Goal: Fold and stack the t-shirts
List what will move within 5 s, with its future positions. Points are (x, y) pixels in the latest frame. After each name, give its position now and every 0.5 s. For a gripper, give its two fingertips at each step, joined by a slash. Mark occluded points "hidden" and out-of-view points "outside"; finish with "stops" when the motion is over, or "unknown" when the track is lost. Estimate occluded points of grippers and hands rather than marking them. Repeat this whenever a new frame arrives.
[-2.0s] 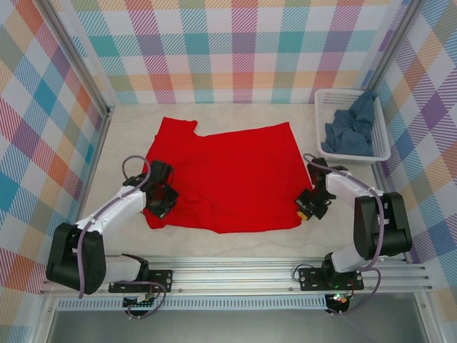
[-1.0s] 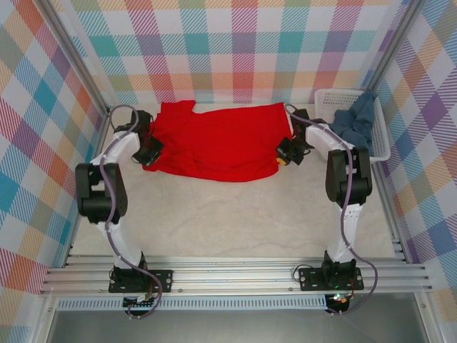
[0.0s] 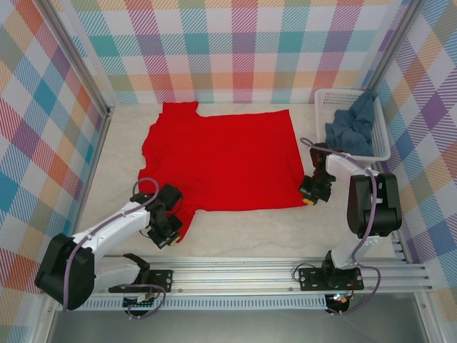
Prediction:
red t-shirt: (215, 165) (215, 166) (215, 166) (215, 166) (215, 168) (216, 171) (219, 174) (218, 175) (209, 172) (211, 165) (211, 165)
robot's left gripper: (175, 241)/(175, 241) (164, 215)/(176, 206) (174, 204)/(182, 199) (183, 211)/(185, 210) (191, 220)/(191, 220) (205, 236)/(217, 232) (169, 206)/(177, 198) (155, 186)/(161, 179) (148, 173)/(153, 165) (146, 173)/(154, 163) (152, 243)/(160, 234)
robot's right gripper: (307, 202)/(307, 202) (308, 204)/(308, 204) (308, 204)/(308, 204) (308, 204)/(308, 204) (308, 204)/(308, 204) (308, 205)/(308, 205) (315, 205)/(324, 209) (287, 175)/(293, 178) (278, 164)/(283, 167) (280, 154)/(288, 158) (283, 169)/(292, 176)

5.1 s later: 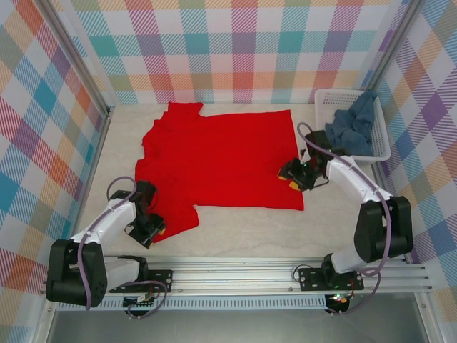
red t-shirt: (211, 165) (211, 165) (211, 165) (211, 165) (211, 166) (211, 168) (211, 173) (220, 178) (222, 175) (224, 166) (224, 161)
robot's left gripper: (152, 244)/(160, 234) (151, 241)/(158, 233) (156, 237)/(156, 237) (153, 233)/(153, 233) (153, 233)/(153, 233) (152, 232)/(152, 232) (157, 248)/(157, 247) (167, 233)/(167, 233) (165, 197)/(166, 197) (164, 159)/(164, 159) (156, 153)/(156, 153)
robot's right gripper: (281, 177)/(290, 184) (280, 184)/(288, 190) (282, 190)/(290, 196) (302, 205)/(309, 211) (300, 206)/(304, 211) (303, 208)/(303, 208) (307, 215)/(307, 215) (314, 226)/(314, 226) (313, 216)/(313, 216) (313, 198)/(313, 198) (311, 183)/(311, 184)

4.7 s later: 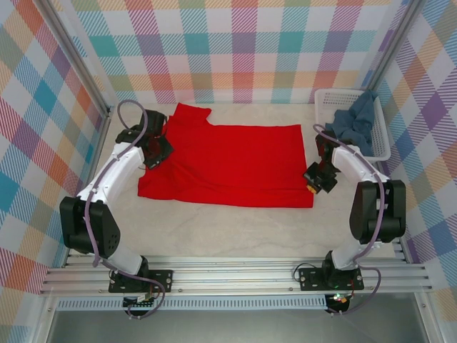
robot's left gripper: (161, 156)/(161, 156) (154, 152)/(154, 152) (152, 151)/(152, 151) (153, 140)/(154, 140) (142, 151)/(154, 143) (133, 196)/(141, 185) (139, 194)/(145, 185) (143, 191)/(144, 191) (138, 191)/(138, 191) (137, 194)/(138, 194) (137, 196)/(137, 196)
robot's right gripper: (312, 190)/(312, 190) (311, 179)/(311, 179) (311, 174)/(311, 174) (310, 171)/(310, 171) (304, 165)/(312, 170) (304, 187)/(312, 194) (305, 195)/(311, 202) (304, 196)/(308, 202) (308, 201)/(308, 201) (300, 191)/(305, 197) (302, 191)/(303, 192)

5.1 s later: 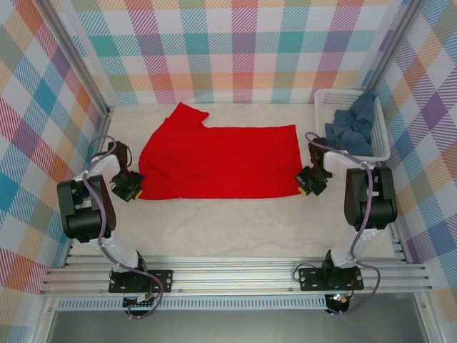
red t-shirt: (218, 159) (221, 178) (222, 186) stops
robot's left gripper: (137, 196)/(137, 196) (137, 213)/(138, 213) (129, 230)/(135, 222) (163, 210)/(169, 202) (176, 212)/(180, 208) (184, 194)/(184, 194) (191, 179)/(192, 179) (199, 177)/(199, 177) (200, 173)/(200, 173) (197, 176)/(209, 175) (151, 211)/(156, 205)
robot's right gripper: (303, 192)/(303, 192) (310, 213)/(310, 213) (313, 220)/(320, 227) (287, 193)/(295, 198) (279, 191)/(285, 196) (279, 191)/(285, 196) (279, 192)/(284, 196) (279, 193)/(284, 196) (279, 194)/(284, 197) (278, 195)/(283, 198) (287, 206)/(293, 211)

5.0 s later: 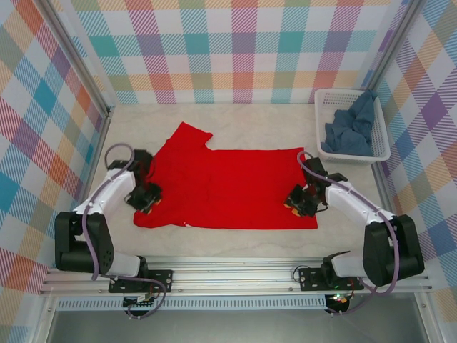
red t-shirt: (223, 186) (223, 186) (223, 186) (223, 186) (222, 186) (221, 186) (219, 189) (215, 195) (211, 202) stops
robot's left gripper: (151, 209)/(157, 204) (137, 221)/(144, 211) (136, 234)/(141, 225) (137, 227)/(141, 221) (132, 221)/(133, 221) (128, 216)/(134, 208) (165, 204)/(170, 198) (156, 213)/(161, 207) (143, 216)/(150, 209) (158, 160)/(167, 151) (164, 141)/(173, 132)
robot's right gripper: (287, 206)/(293, 210) (297, 215)/(303, 220) (297, 214)/(302, 219) (297, 214)/(303, 219) (299, 215)/(304, 219) (303, 203)/(311, 209) (296, 201)/(301, 204) (295, 213)/(301, 216) (296, 204)/(304, 209) (292, 155)/(300, 159) (289, 157)/(297, 161)

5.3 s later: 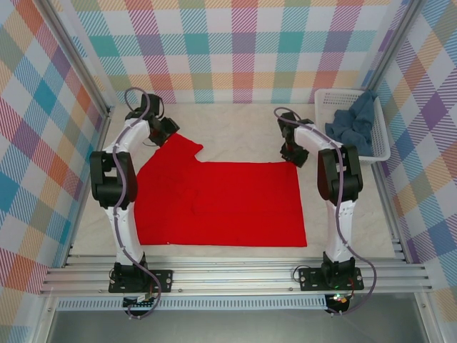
red t-shirt: (211, 202) (211, 202) (211, 202) (211, 202) (211, 202) (211, 202) (211, 202) (211, 202) (211, 203) (212, 210) (213, 217)
robot's left gripper: (166, 139)/(174, 131) (168, 127)/(177, 119) (163, 123)/(172, 116) (167, 138)/(177, 132) (169, 136)/(177, 133) (171, 137)/(172, 137) (169, 135)/(169, 135) (169, 132)/(170, 132) (158, 145)/(158, 145) (134, 178)/(134, 178) (129, 206)/(129, 206)
robot's right gripper: (292, 160)/(299, 164) (290, 160)/(297, 164) (291, 155)/(298, 160) (287, 159)/(295, 164) (286, 159)/(293, 164) (284, 155)/(292, 160) (288, 157)/(296, 162) (293, 163)/(293, 163) (294, 163)/(295, 163) (299, 179)/(299, 180) (301, 199)/(301, 199)

